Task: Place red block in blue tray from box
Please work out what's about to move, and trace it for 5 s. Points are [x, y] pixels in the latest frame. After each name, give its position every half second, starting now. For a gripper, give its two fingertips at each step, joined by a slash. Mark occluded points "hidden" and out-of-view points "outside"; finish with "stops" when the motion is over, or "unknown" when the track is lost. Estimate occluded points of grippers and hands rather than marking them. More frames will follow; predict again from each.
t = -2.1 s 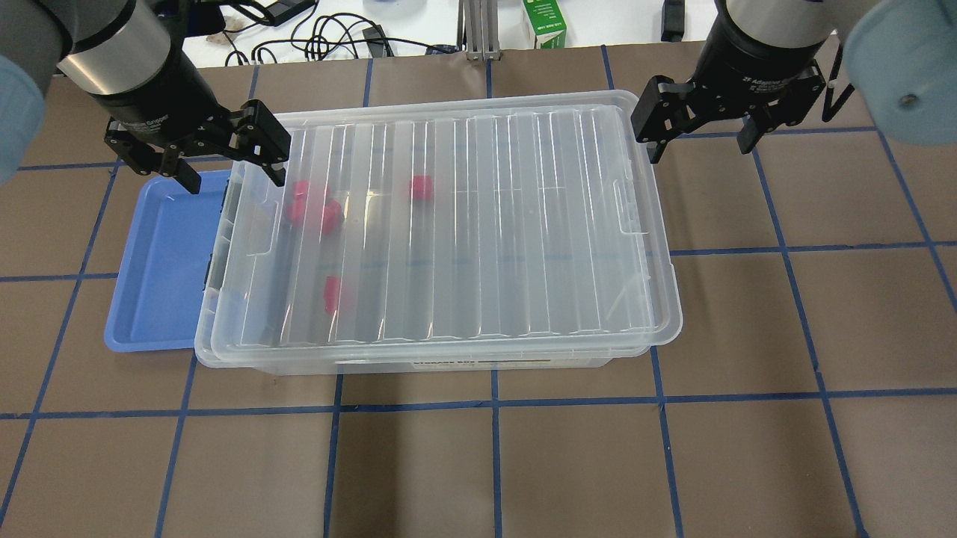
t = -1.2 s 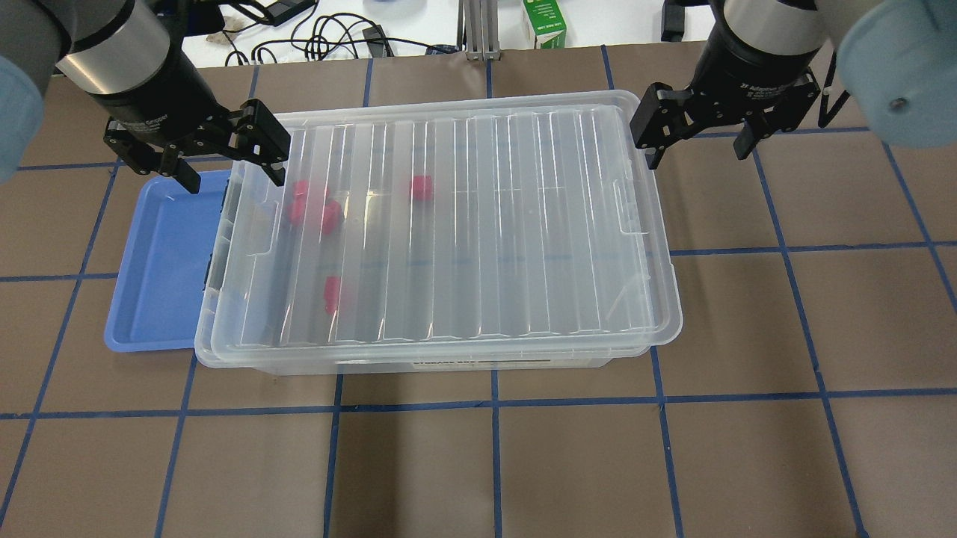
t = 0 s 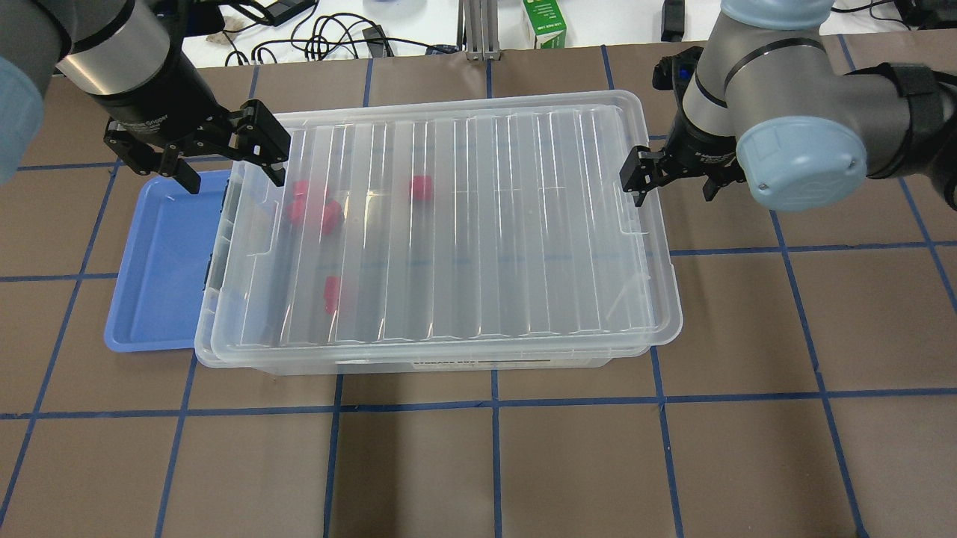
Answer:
clear plastic lid: [444, 226] [477, 223] [509, 221] [541, 218] [561, 218] [580, 217] [591, 217] stops
robot's left gripper: [185, 193]/[265, 185] [185, 193]/[265, 185] [185, 193]/[265, 184] [184, 193]/[265, 184] [185, 193]/[265, 184] [184, 192]/[264, 184] [184, 200]/[264, 192] [223, 232]/[290, 231] [246, 275]/[306, 273] [261, 293]/[319, 287] [284, 297]/[340, 291]
robot's right gripper: [636, 205]/[701, 199] [655, 200]/[720, 194] [692, 195]/[758, 188] [737, 189]/[805, 182] [780, 190]/[849, 185] [791, 188]/[861, 183] [788, 136]/[865, 132] [711, 128]/[796, 125] [665, 148]/[749, 148] stops

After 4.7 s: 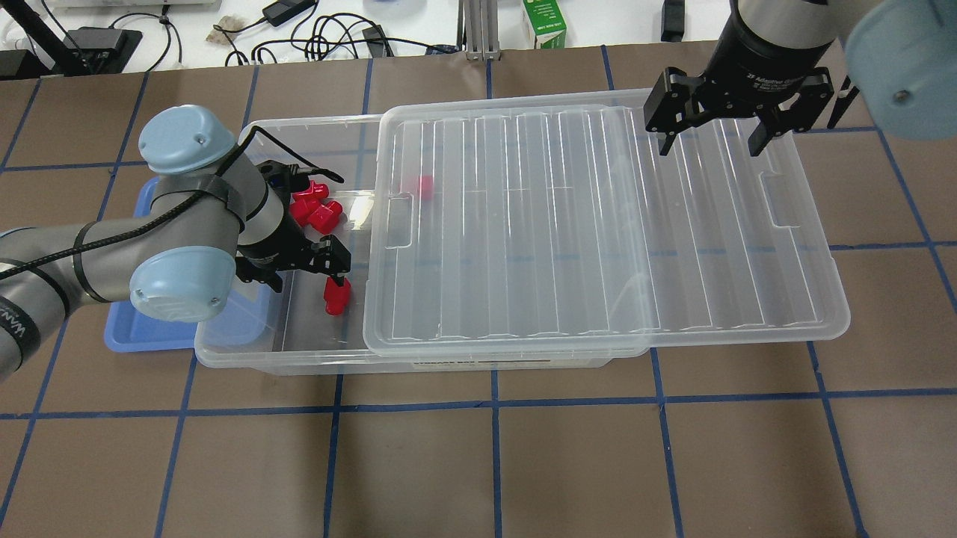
red block: [336, 294] [336, 294] [336, 294] [335, 294] [321, 266] [250, 244] [170, 223] [149, 233] [162, 261] [189, 273] [191, 272]
robot's left gripper: [272, 294]/[330, 287] [289, 298]/[344, 292] [298, 293]/[350, 289] [317, 297]/[343, 295] [308, 273]/[329, 271] [257, 201]/[279, 198] [146, 198]/[168, 195] [131, 251]/[149, 248] [152, 273]/[170, 270] [131, 249]/[172, 245] [97, 191]/[156, 192]
robot's right gripper: [663, 152]/[747, 153] [663, 153]/[747, 153] [664, 150]/[748, 150] [664, 148]/[748, 148] [664, 147]/[748, 147] [665, 146]/[749, 147] [722, 132]/[806, 129] [875, 144]/[954, 136] [854, 191]/[922, 184] [831, 210]/[894, 203] [802, 210]/[864, 204]

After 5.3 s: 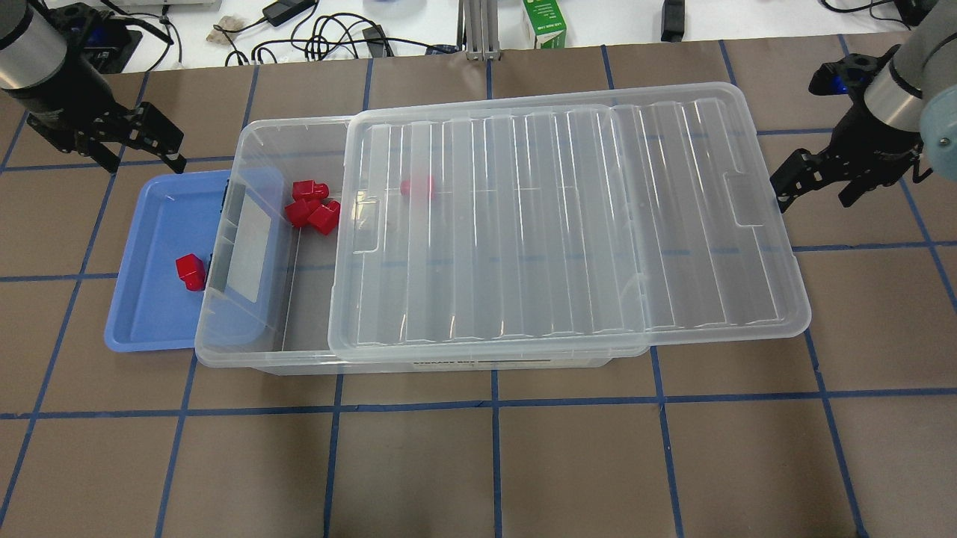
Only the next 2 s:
clear plastic lid: [556, 218] [497, 222] [455, 225] [441, 227] [438, 227]
robot's left gripper: [102, 173]/[166, 174] [157, 165]/[229, 168] [192, 166]/[267, 170] stops
robot's right gripper: [775, 209]/[837, 203] [716, 209]/[777, 204] [671, 215]/[733, 209] [660, 207]/[722, 200] [668, 155]/[741, 146]

